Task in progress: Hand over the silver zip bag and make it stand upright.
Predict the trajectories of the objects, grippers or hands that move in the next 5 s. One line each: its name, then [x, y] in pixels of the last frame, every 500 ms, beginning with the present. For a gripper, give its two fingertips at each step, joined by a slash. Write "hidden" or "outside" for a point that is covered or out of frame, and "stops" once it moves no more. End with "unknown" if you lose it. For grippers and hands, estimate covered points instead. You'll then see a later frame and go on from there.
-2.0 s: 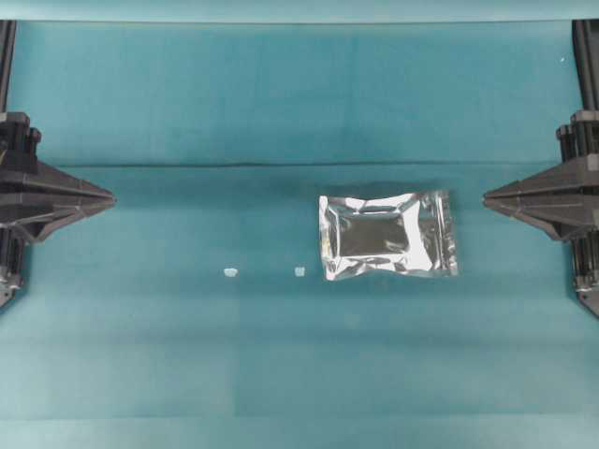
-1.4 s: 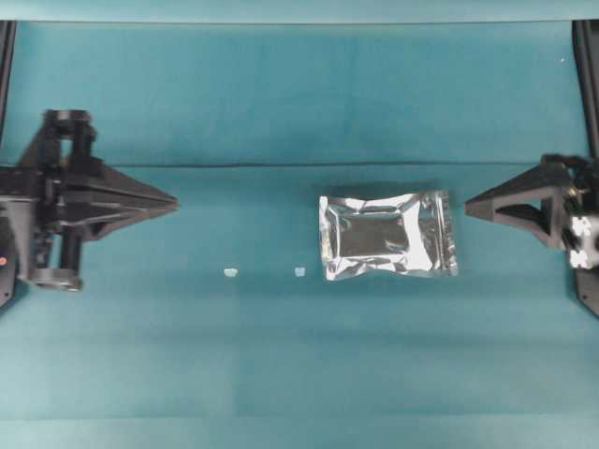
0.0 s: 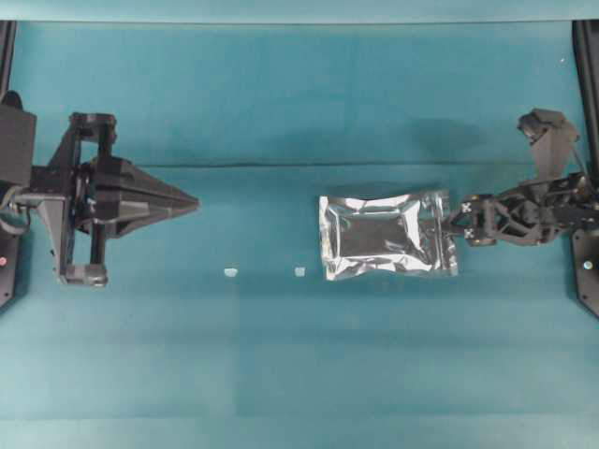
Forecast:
silver zip bag: [387, 235] [383, 236] [371, 239] [377, 243] [398, 248] [399, 250] [392, 244] [390, 242] [373, 246] [330, 244] [303, 244]
robot's left gripper: [200, 203]/[200, 203] [201, 195]/[201, 195] [201, 195]/[201, 195] [201, 195]/[201, 195] [200, 195]/[200, 195] [204, 199]/[204, 199] [216, 207]/[216, 207] [252, 206]/[252, 226] [256, 193]/[262, 251] [249, 194]/[254, 252] [244, 197]/[249, 254]
robot's right gripper: [441, 222]/[478, 222] [405, 227]/[444, 224] [409, 228]/[423, 226] [402, 217]/[405, 216] [428, 218]/[430, 214] [416, 227]/[417, 221] [395, 228]/[394, 222] [392, 229]/[391, 223] [383, 227]/[382, 222] [333, 222]/[332, 216] [303, 221]/[302, 215]

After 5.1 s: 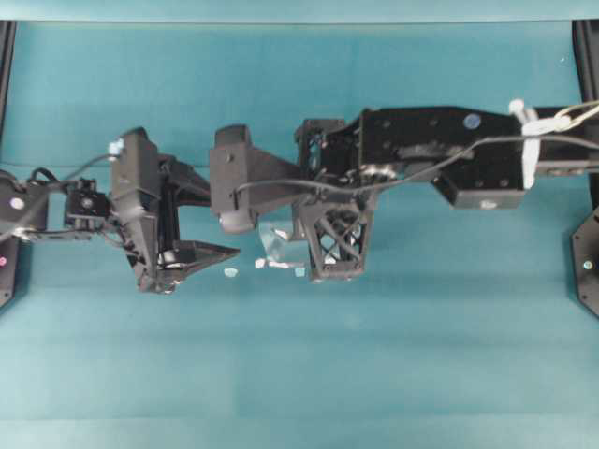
robot's left gripper: [240, 199]/[246, 254] [252, 205]/[259, 257] [269, 234]/[274, 286] [295, 224]/[304, 273] [312, 223]/[322, 270] [316, 239]/[320, 258] stops
robot's right gripper: [301, 224]/[301, 218] [300, 232]/[299, 226] [299, 235]/[298, 229] [298, 238]/[298, 232] [298, 238]/[298, 232] [298, 235]/[298, 229] [304, 242]/[302, 223] [322, 265]/[317, 201] [342, 245]/[345, 177] [400, 243]/[408, 174] [449, 247]/[453, 177]

